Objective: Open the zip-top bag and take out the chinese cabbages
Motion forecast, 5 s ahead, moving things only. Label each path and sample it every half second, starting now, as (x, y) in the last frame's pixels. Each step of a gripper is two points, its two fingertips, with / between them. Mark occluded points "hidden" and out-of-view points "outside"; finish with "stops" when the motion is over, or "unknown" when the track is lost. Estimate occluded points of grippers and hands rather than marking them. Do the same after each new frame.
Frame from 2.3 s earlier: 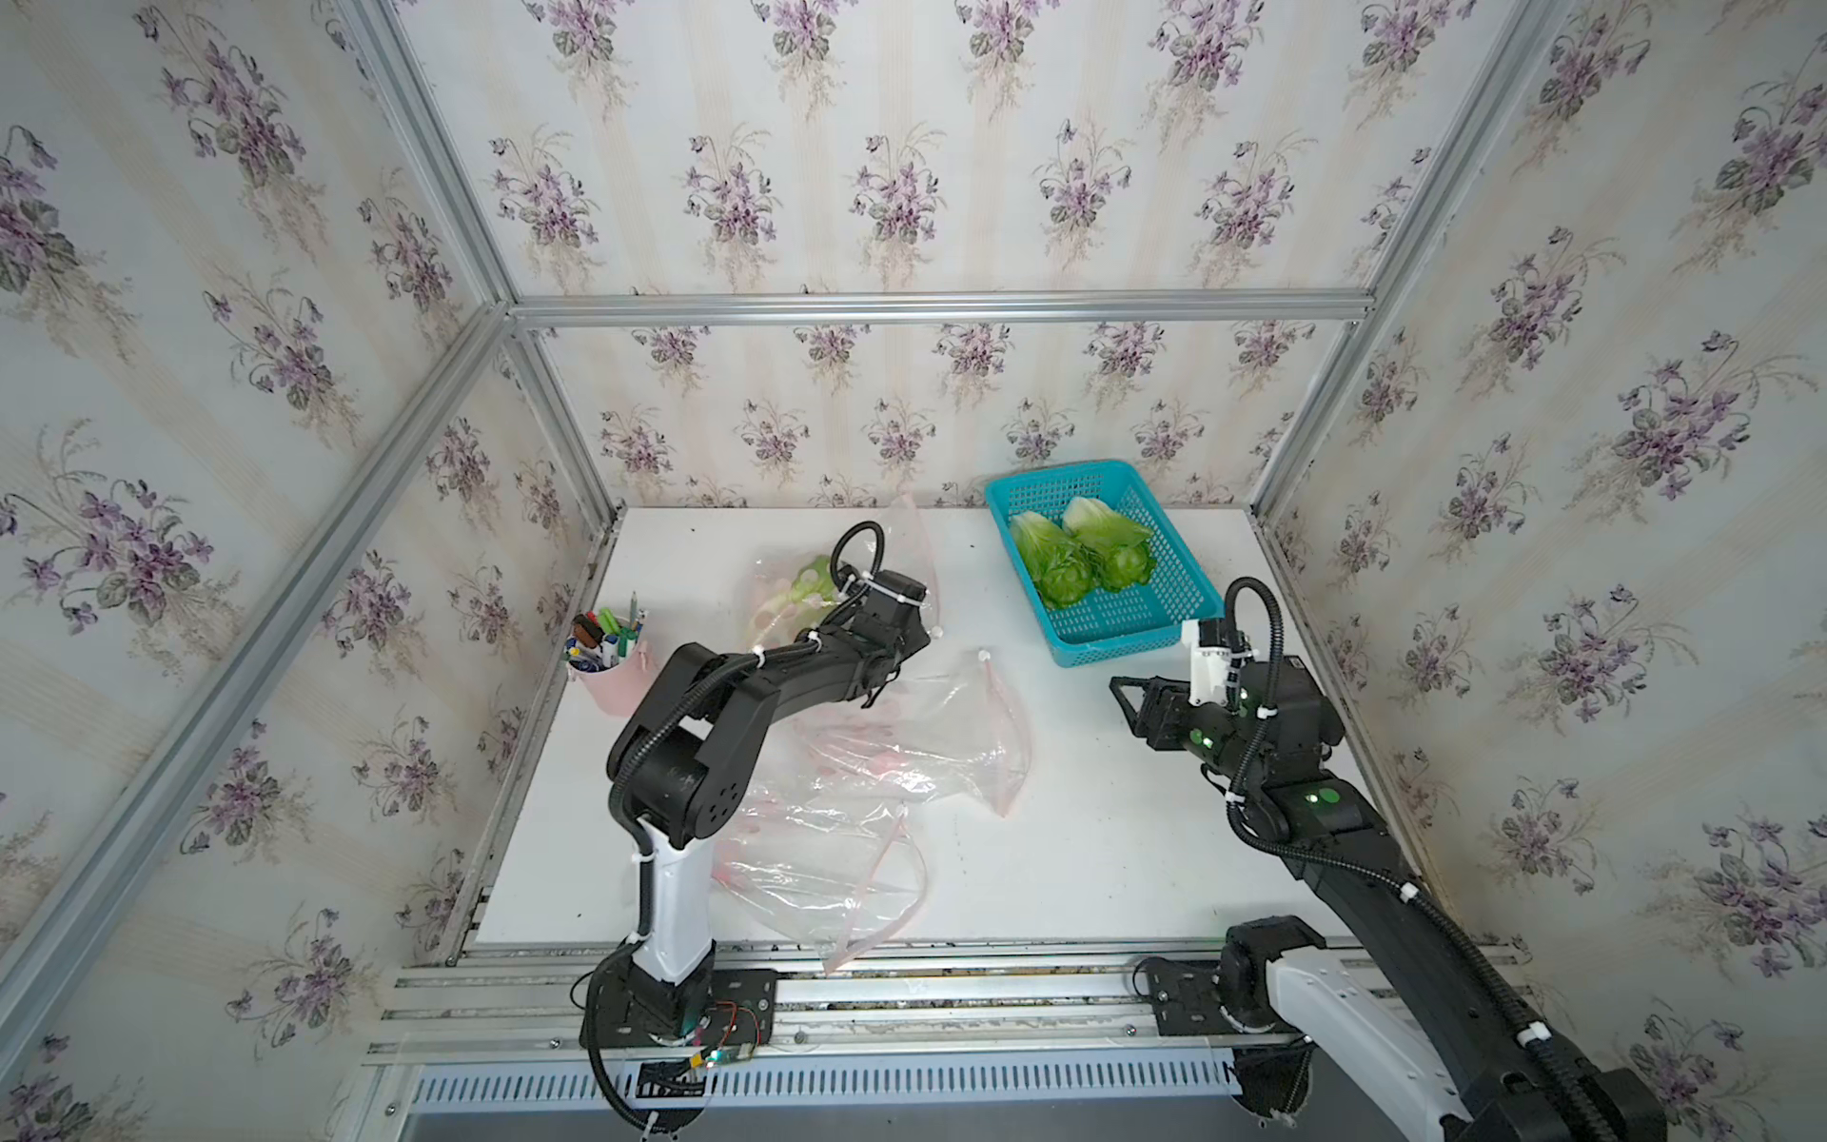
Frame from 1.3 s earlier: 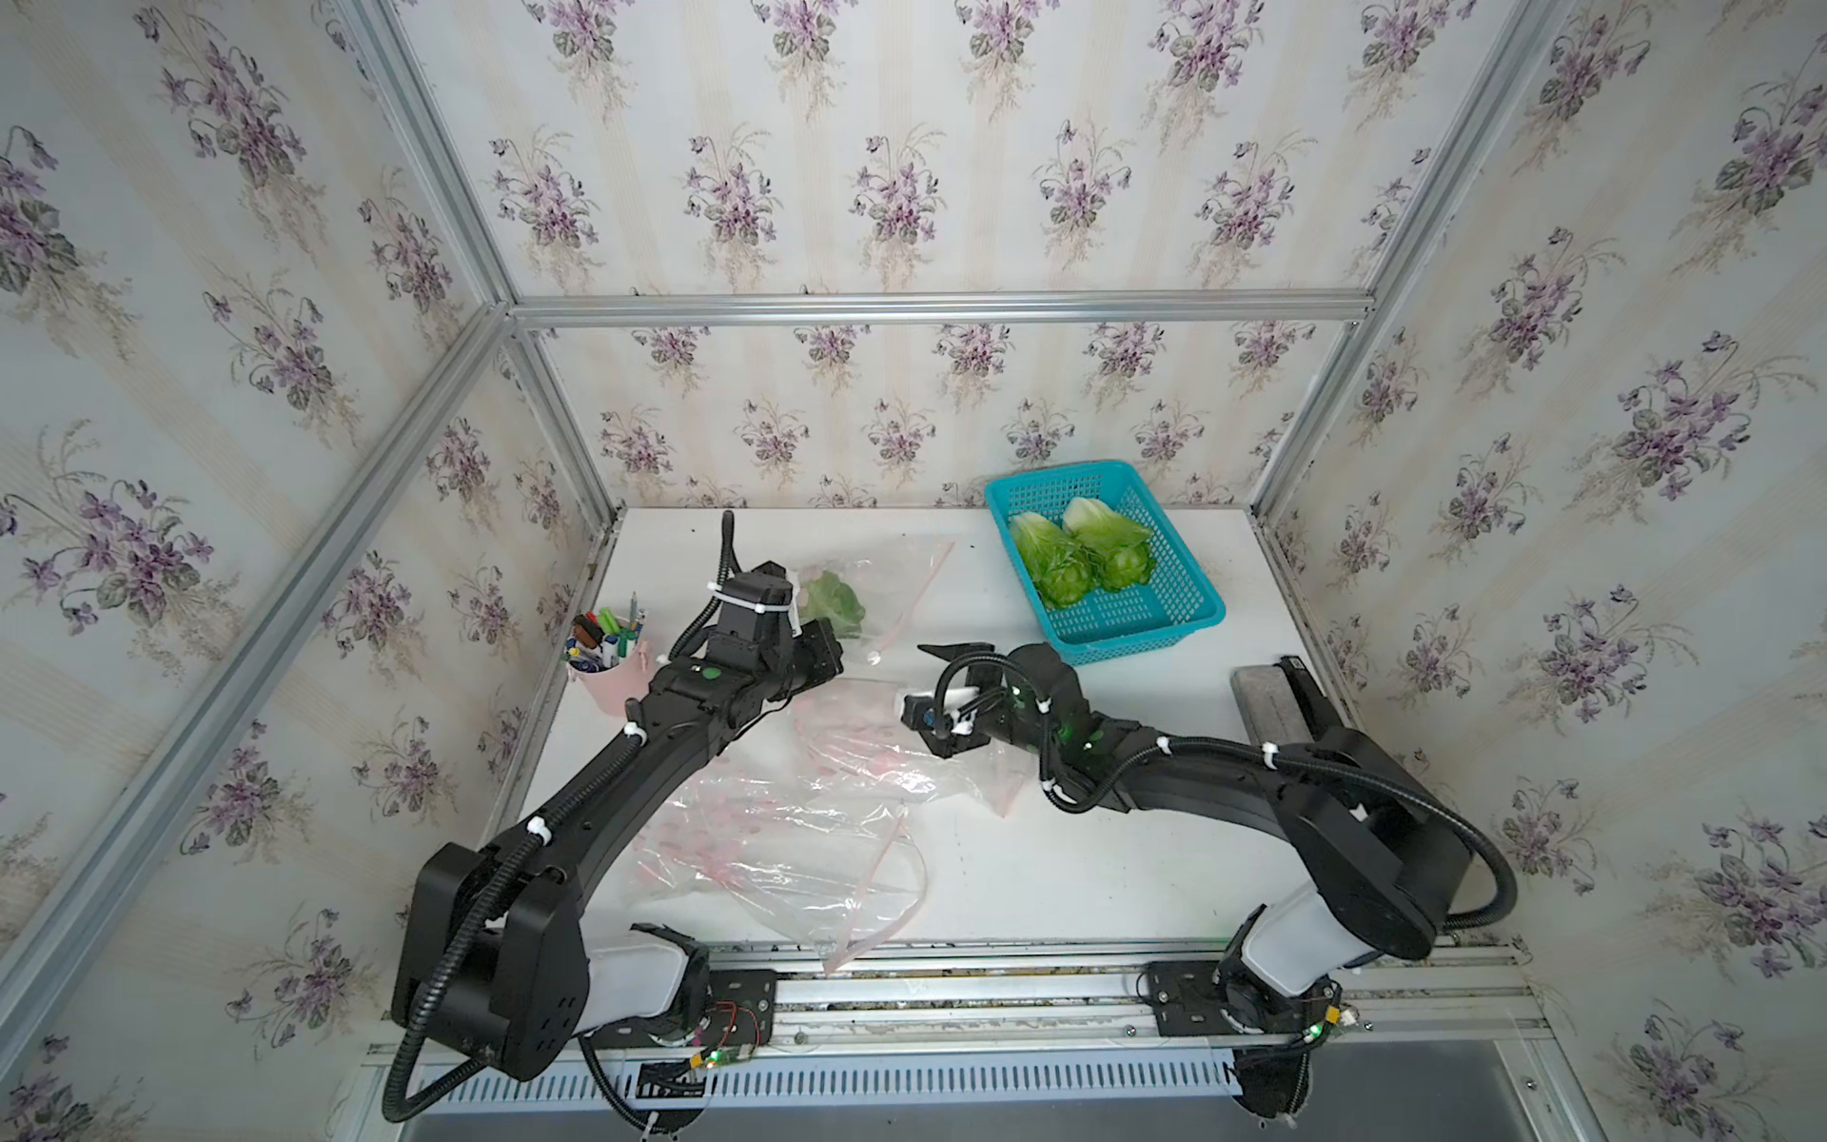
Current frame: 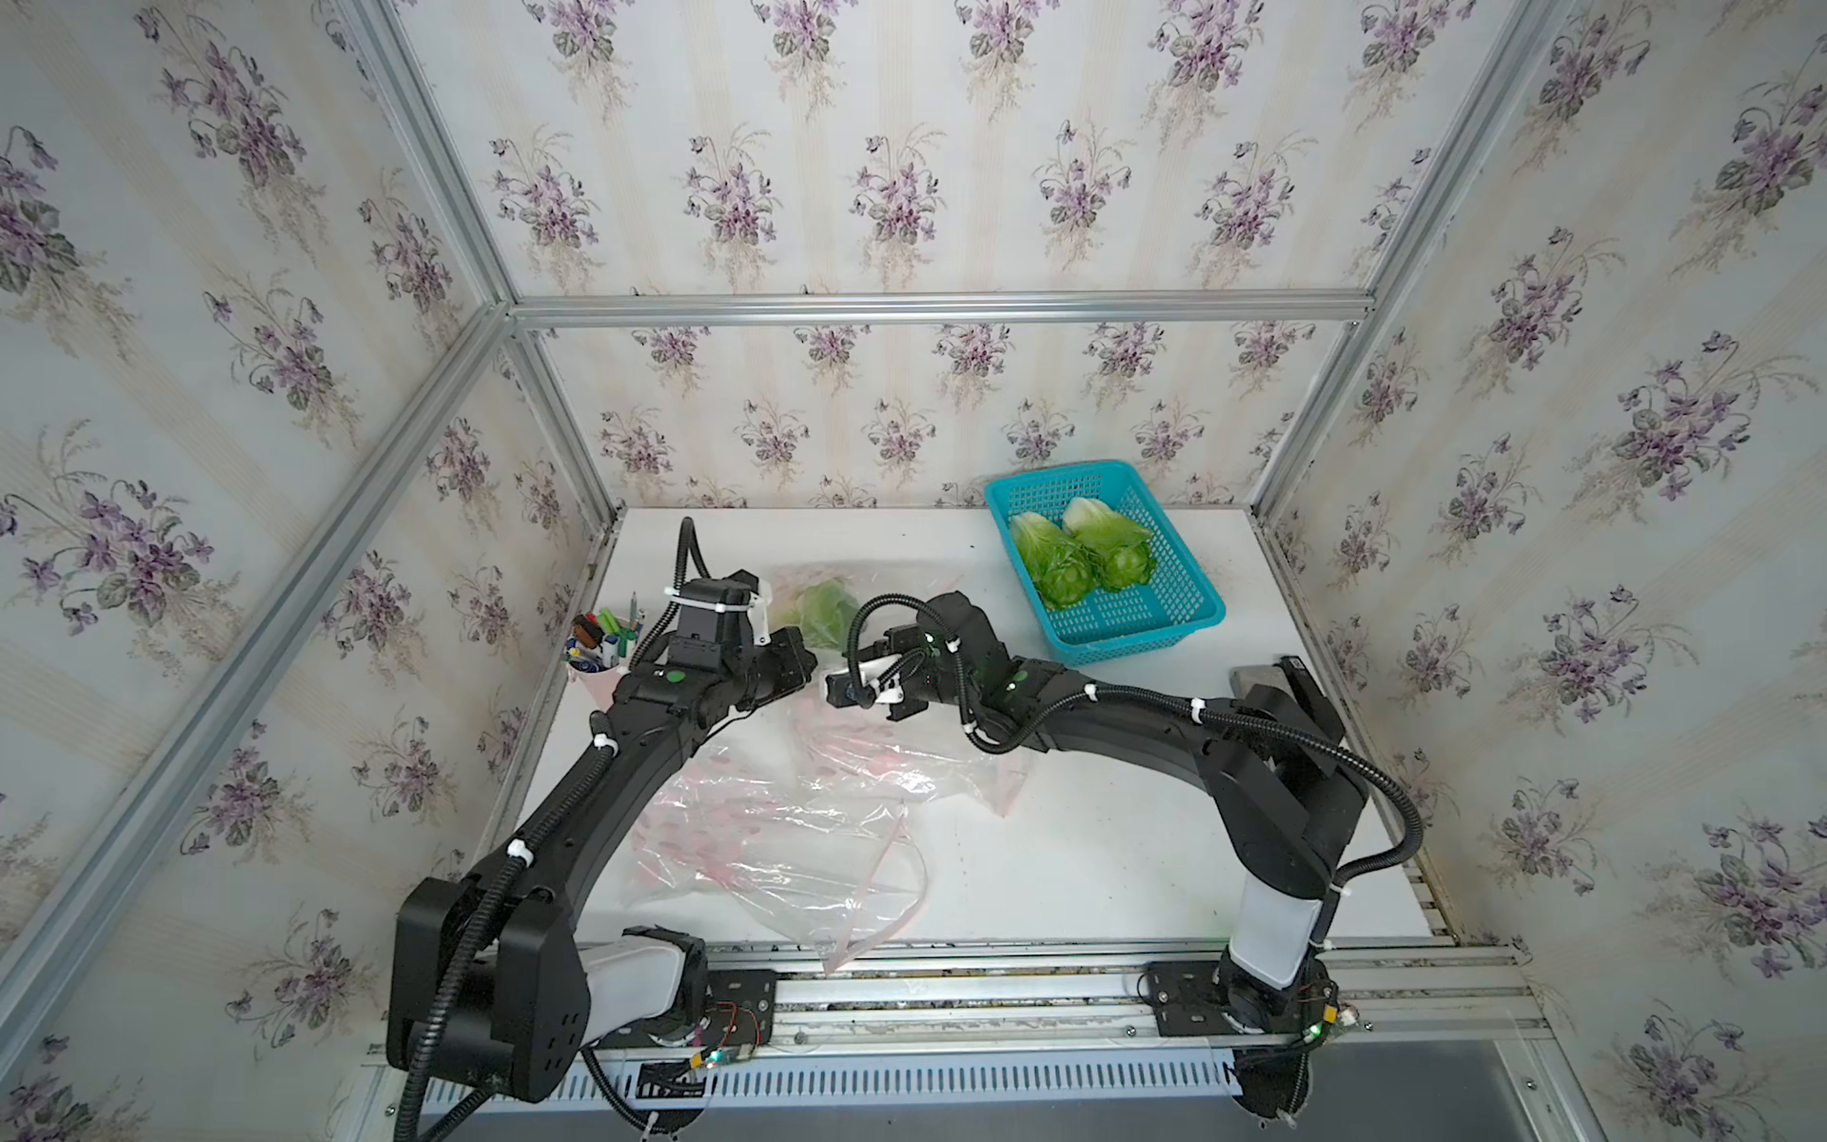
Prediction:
chinese cabbage: (808, 614) (812, 615) (836, 625) (868, 644) (878, 658) stops
clear zip-top bag: (828, 617) (831, 618) (848, 626) (870, 643) (879, 655) (883, 661) stops
robot's left gripper: (813, 660)/(815, 659) (810, 660)/(814, 659) (781, 627)/(840, 614) (855, 644)/(881, 665) (876, 639)/(901, 680) (890, 620)/(904, 649) (895, 625)/(904, 644) (901, 637)/(902, 639) stops
robot's right gripper: (846, 671)/(845, 653) (846, 662)/(846, 659) (881, 640)/(882, 637) (901, 624)/(902, 621) (902, 637)/(903, 634) (907, 645)/(907, 642) (905, 646)/(906, 643) (906, 673)/(917, 630) (913, 645)/(920, 622) stops

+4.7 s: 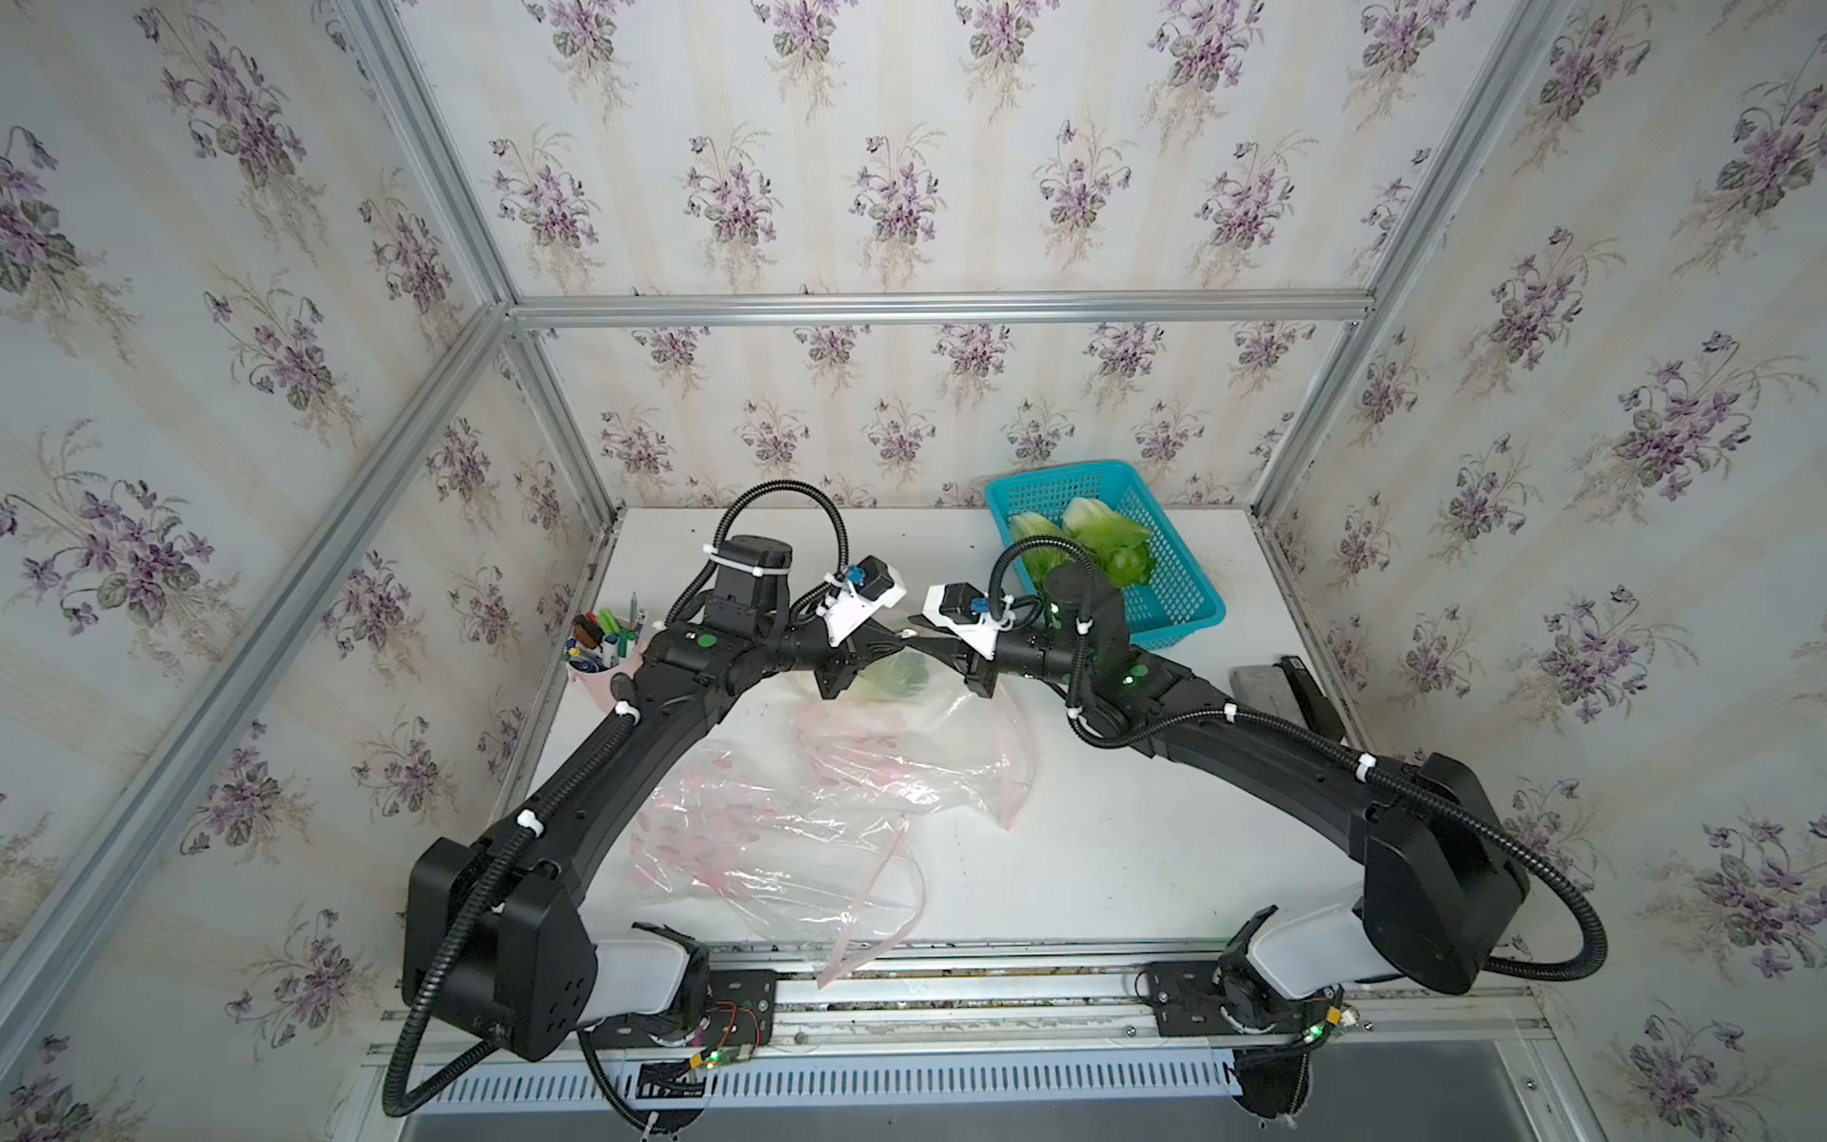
robot's left gripper: (903, 642)/(904, 644) (903, 643)/(904, 645) (903, 649)/(904, 651) (900, 630)/(916, 681) (910, 648)/(911, 651) stops
robot's right gripper: (905, 638)/(911, 620) (907, 635)/(908, 631) (914, 642)/(916, 637) (919, 639)/(920, 634) (915, 645)/(916, 640) (910, 652)/(911, 648) (911, 658)/(912, 653) (913, 658)/(914, 653) stops

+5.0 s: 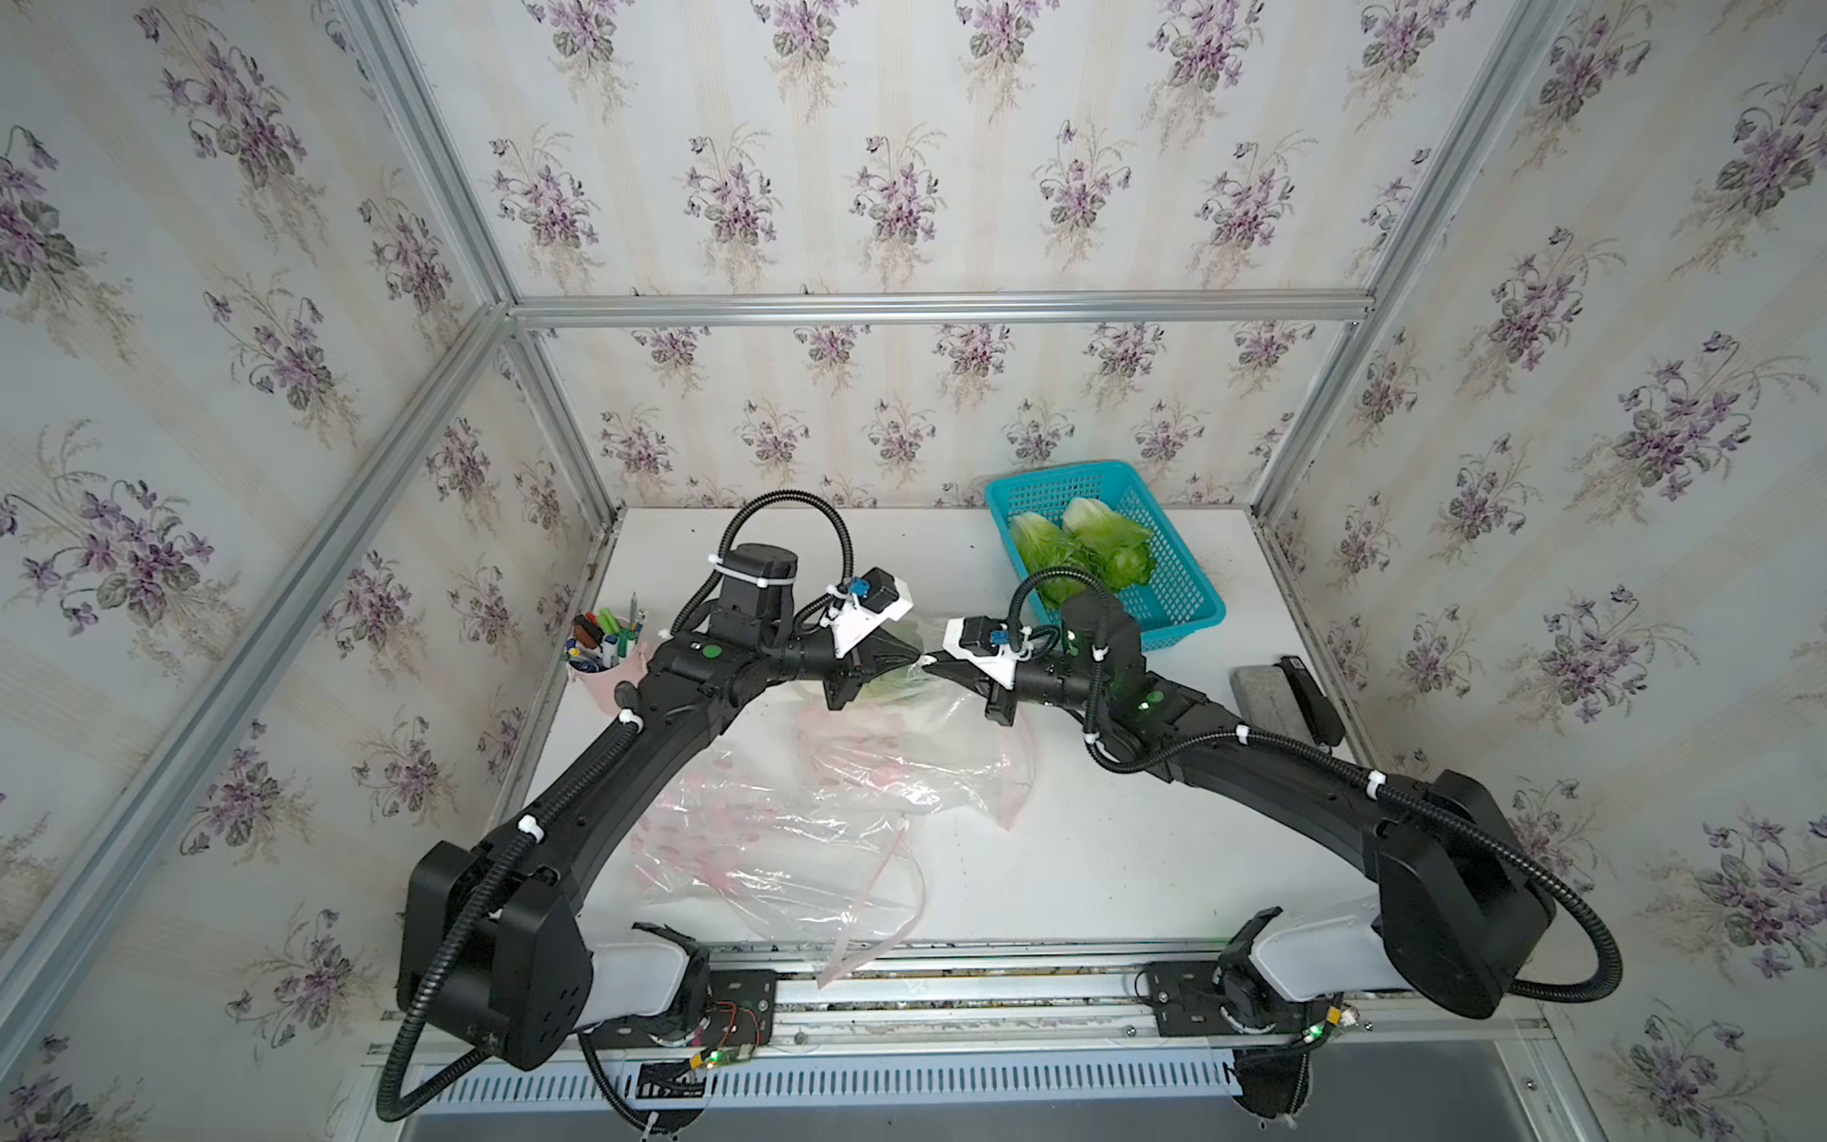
robot's left gripper: (913, 653)/(914, 654) (883, 622)/(888, 631) (921, 639)/(930, 674) (931, 649)/(935, 666) (929, 654)/(930, 655) (933, 660)/(934, 661) (920, 656)/(921, 657) (864, 616)/(865, 616) (823, 593)/(825, 594) (816, 585)/(817, 585) (877, 645)/(878, 646)
robot's right gripper: (926, 663)/(928, 658) (951, 666)/(953, 661) (944, 661)/(945, 656) (935, 663)/(936, 658) (936, 661)/(937, 656) (940, 665)/(941, 660) (962, 668)/(963, 664) (993, 654)/(995, 650) (1014, 644)/(1016, 640) (1013, 665)/(1035, 625) (1028, 618)/(1033, 615)

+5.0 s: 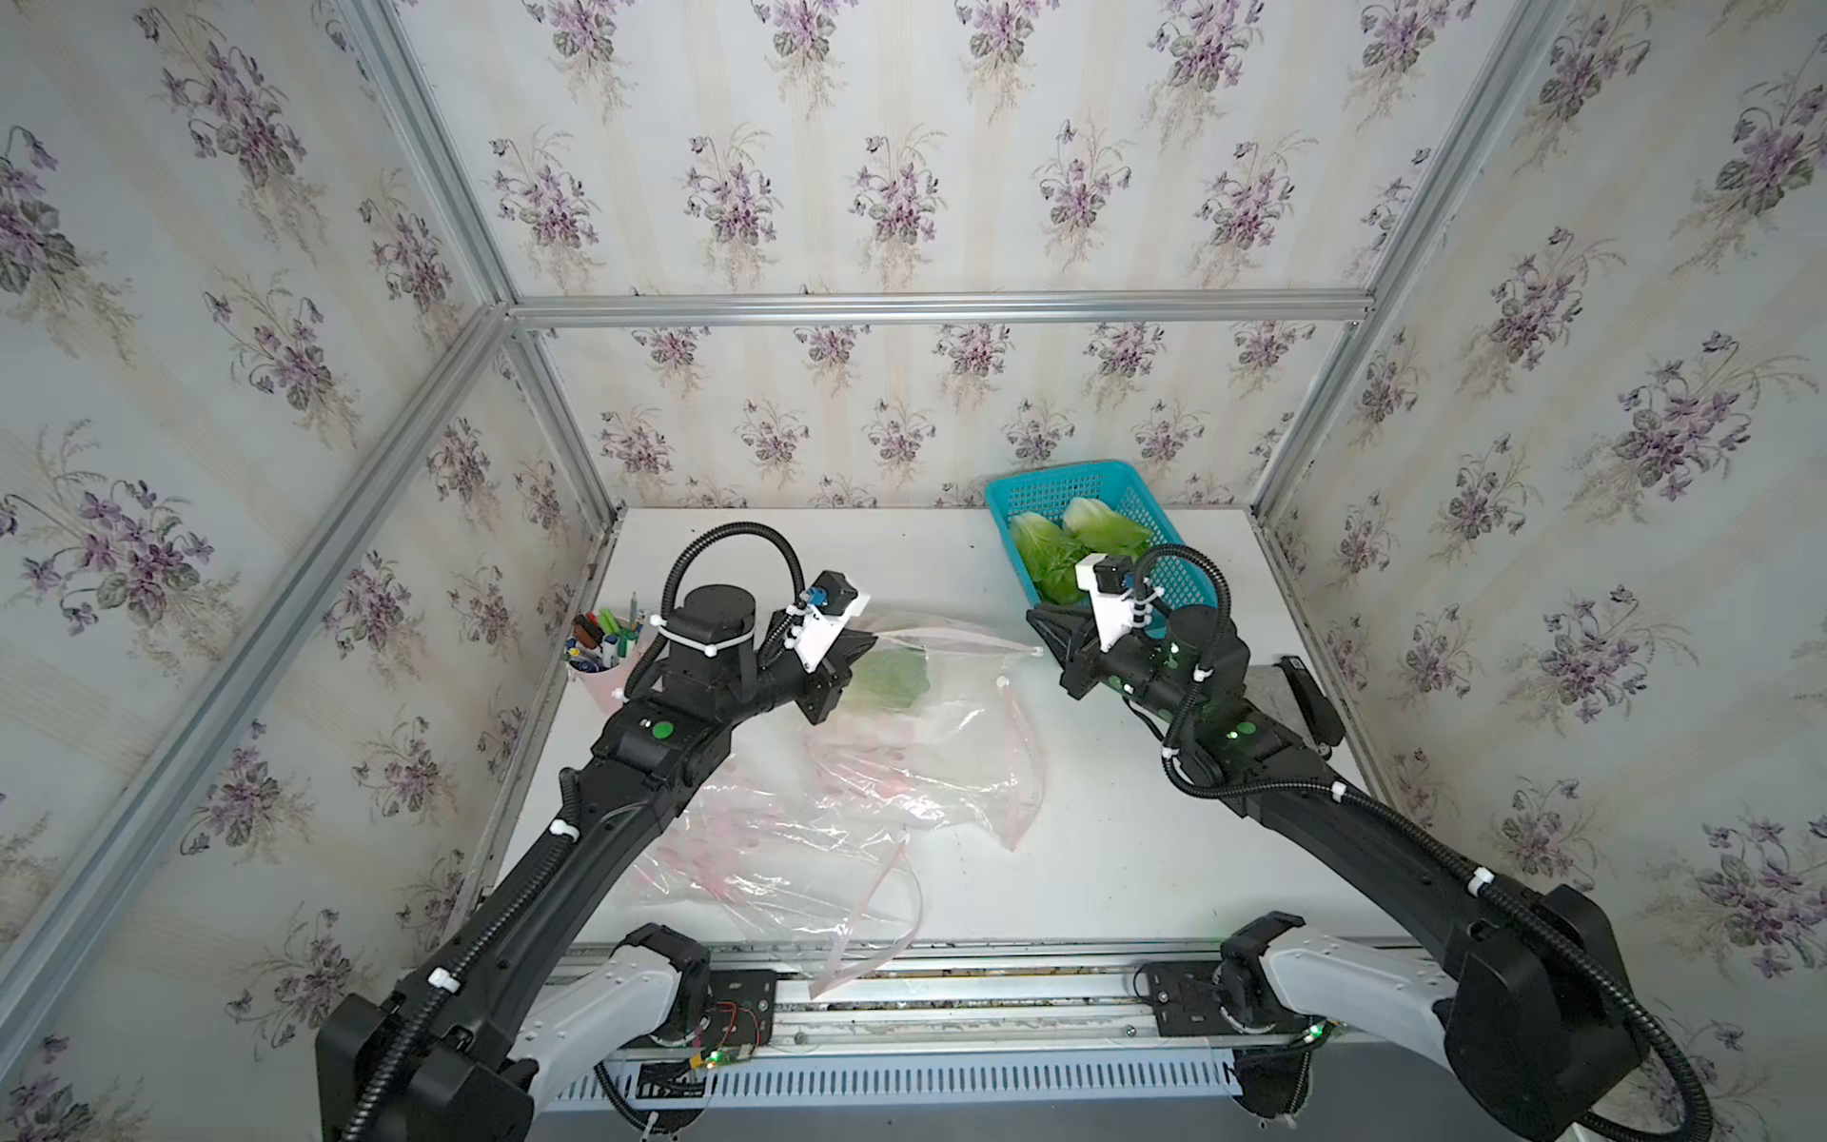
clear zip-top bag: (913, 671) (913, 677) (910, 678) (906, 679) (899, 677) (882, 674) stops
robot's left gripper: (873, 639)/(874, 640) (905, 693)/(905, 694) (911, 702)/(912, 703) (917, 712)/(918, 713) (905, 697)/(923, 723) (785, 602)/(858, 610) (817, 633)/(842, 626) (831, 652)/(850, 646) stops
robot's right gripper: (1028, 614)/(1034, 610) (1011, 670)/(1015, 669) (976, 702)/(983, 699) (951, 697)/(975, 688) (926, 693)/(946, 684) (919, 702)/(942, 686) (896, 689)/(918, 672) (894, 697)/(916, 683) (883, 689)/(901, 673) (887, 689)/(909, 675) (868, 684)/(885, 673)

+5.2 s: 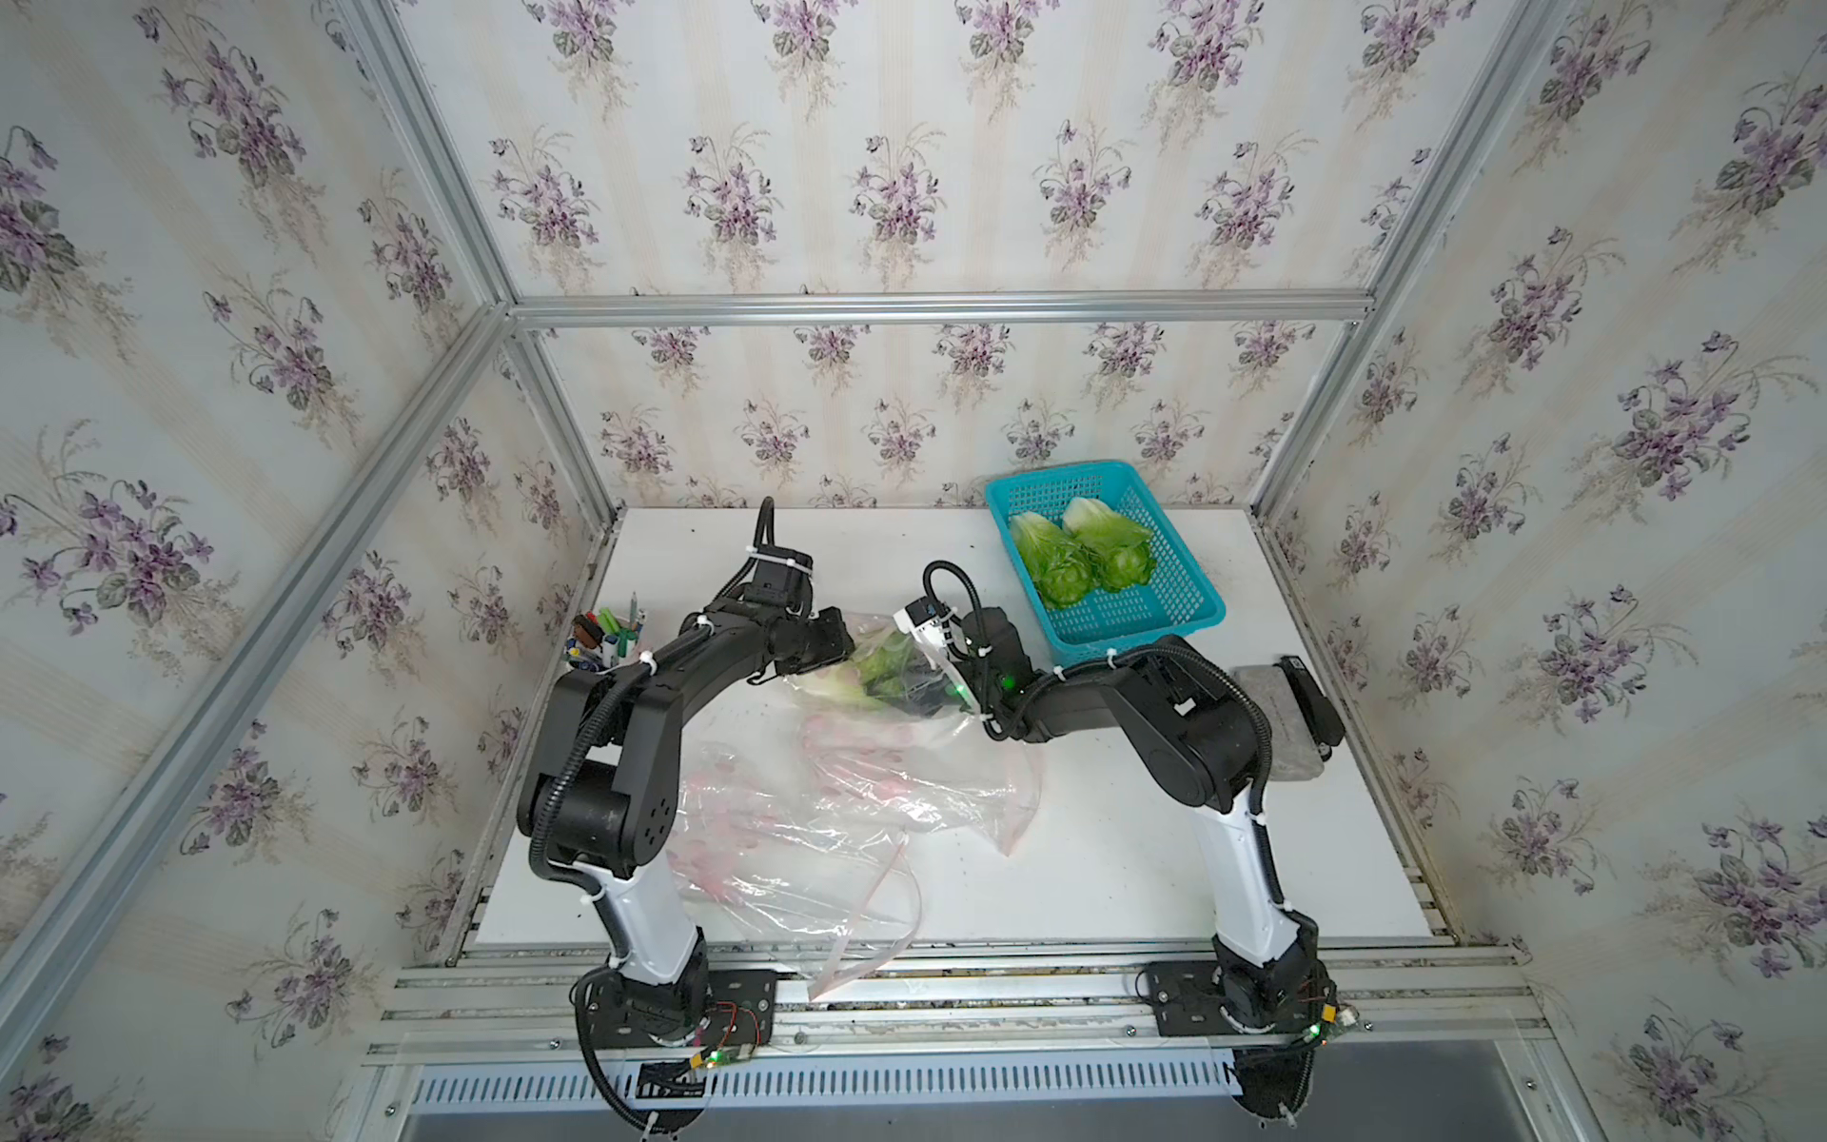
chinese cabbage: (859, 671) (883, 660) (906, 641) (909, 637) (911, 638) (932, 647) (969, 660) (1027, 632) (1084, 598) (1129, 587) (1124, 594)
clear zip-top bag: (873, 671) (894, 664) (917, 651) (918, 647) (908, 644) (882, 640) (855, 644) (822, 658) (811, 670) (821, 679) (826, 682)
robot's left gripper: (834, 653)/(854, 647) (789, 656)/(844, 633) (811, 660)/(845, 618) (831, 634)/(837, 620) (826, 614)/(826, 613) (758, 620)/(758, 619) (713, 640)/(714, 639) (664, 666)/(665, 664) (650, 683)/(679, 655) (673, 675)/(725, 628) (705, 674)/(761, 642)
robot's right gripper: (867, 687)/(874, 682) (892, 673)/(894, 672) (917, 661)/(918, 659) (916, 663)/(917, 662) (921, 661)/(922, 660) (961, 666)/(963, 664) (996, 664)/(997, 662) (1040, 652)/(1043, 651) (1097, 572)/(1101, 571) (1143, 553)/(1147, 554) (1118, 593)/(1122, 593)

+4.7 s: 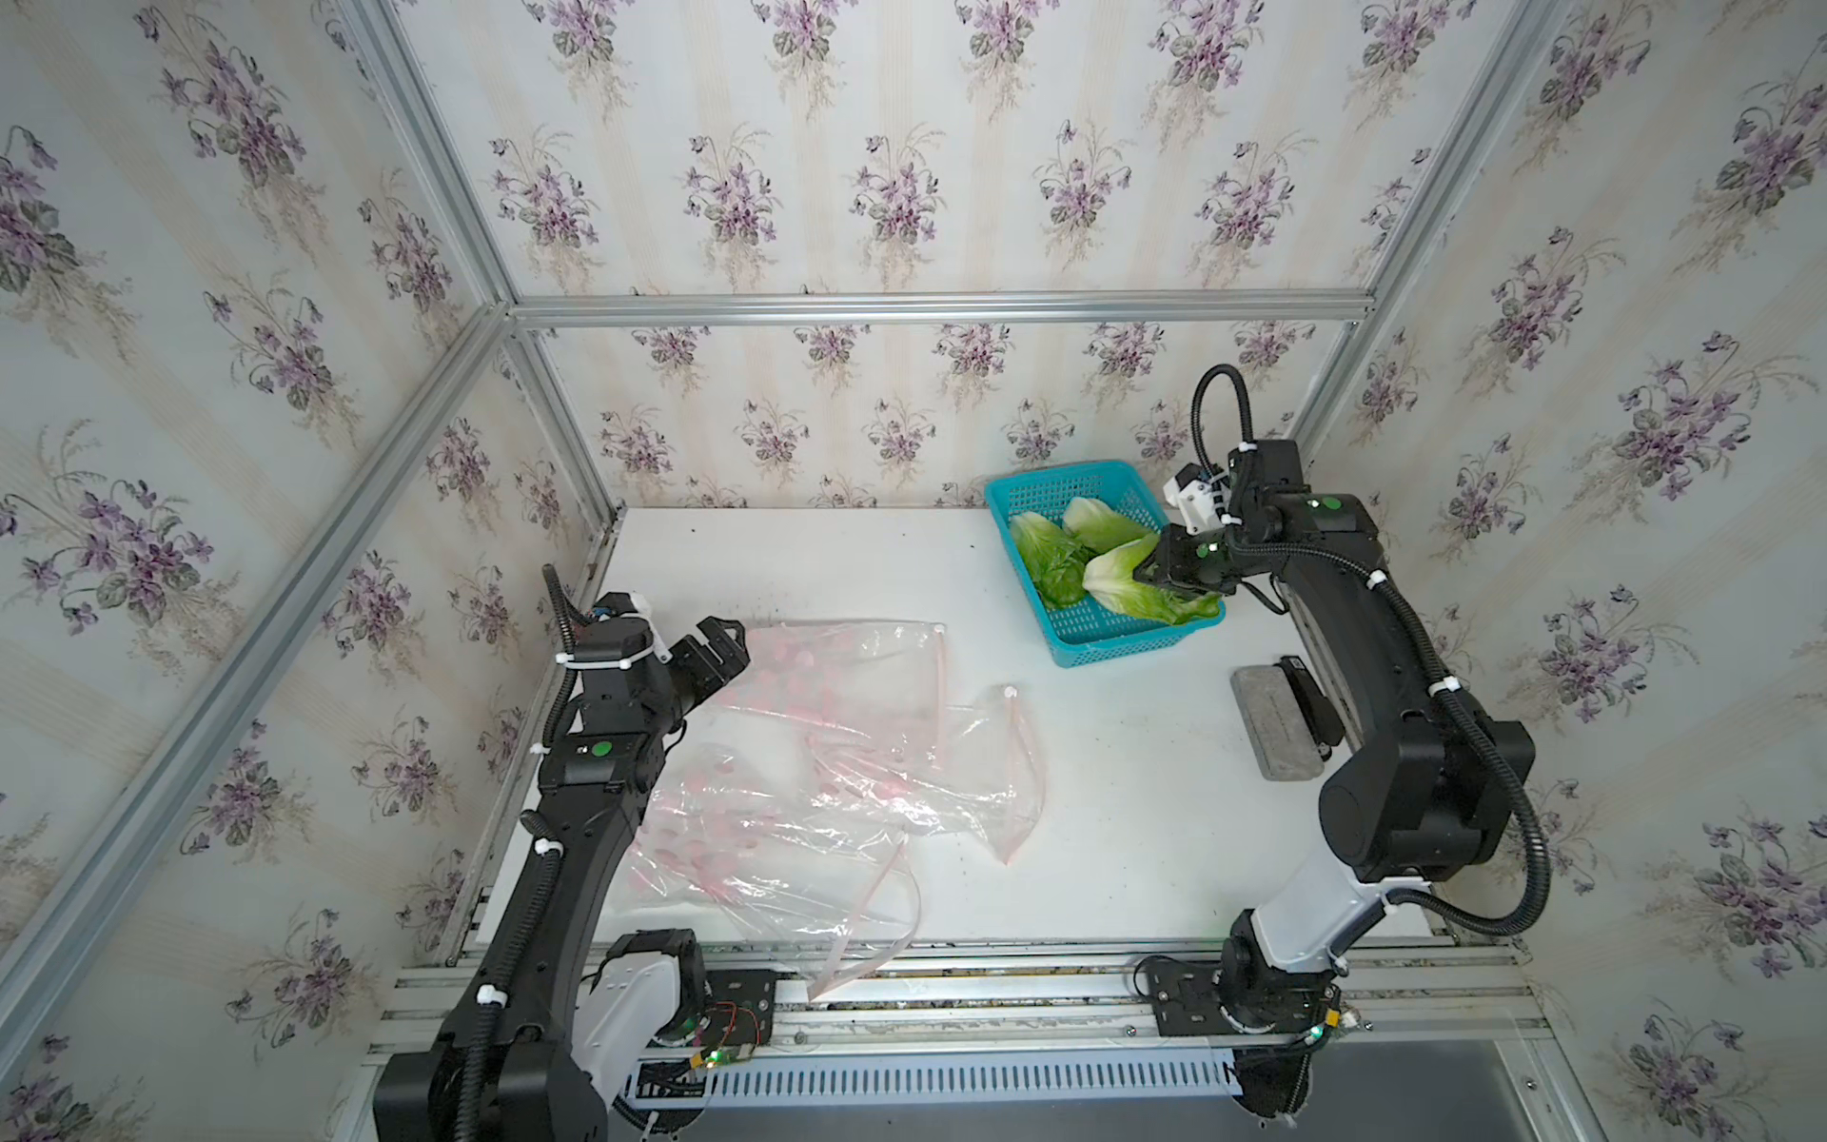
chinese cabbage: (1148, 582) (1108, 602) (1068, 621) (1035, 638) (1031, 645) stops
clear zip-top bag: (825, 682) (827, 682) (829, 682) (831, 681) (831, 677) (831, 677) (833, 677) (836, 677) (836, 677) (840, 661) (849, 647)
teal plastic basket: (1105, 560) (1087, 570) (1070, 580) (1054, 590) stops
chinese cabbage: (1051, 560) (1037, 564) (1024, 568) (1012, 573) stops
chinese cabbage: (1110, 542) (1101, 555) (1092, 567) (1084, 578) stops
robot's left gripper: (685, 668)/(739, 627) (710, 675)/(767, 646) (710, 681)/(769, 653) (712, 686)/(770, 659) (713, 694)/(772, 666) (700, 696)/(763, 668) (692, 669)/(762, 661) (667, 700)/(740, 689) (635, 704)/(709, 681) (656, 695)/(727, 677) (720, 656)/(788, 661)
robot's right gripper: (1138, 574)/(1142, 575) (1088, 608)/(1091, 609) (1037, 623)/(1039, 623) (1029, 657)/(1032, 657) (1031, 651)/(1053, 648) (1070, 623)/(1107, 619) (1119, 660)/(1192, 646) (1140, 675)/(1214, 672) stops

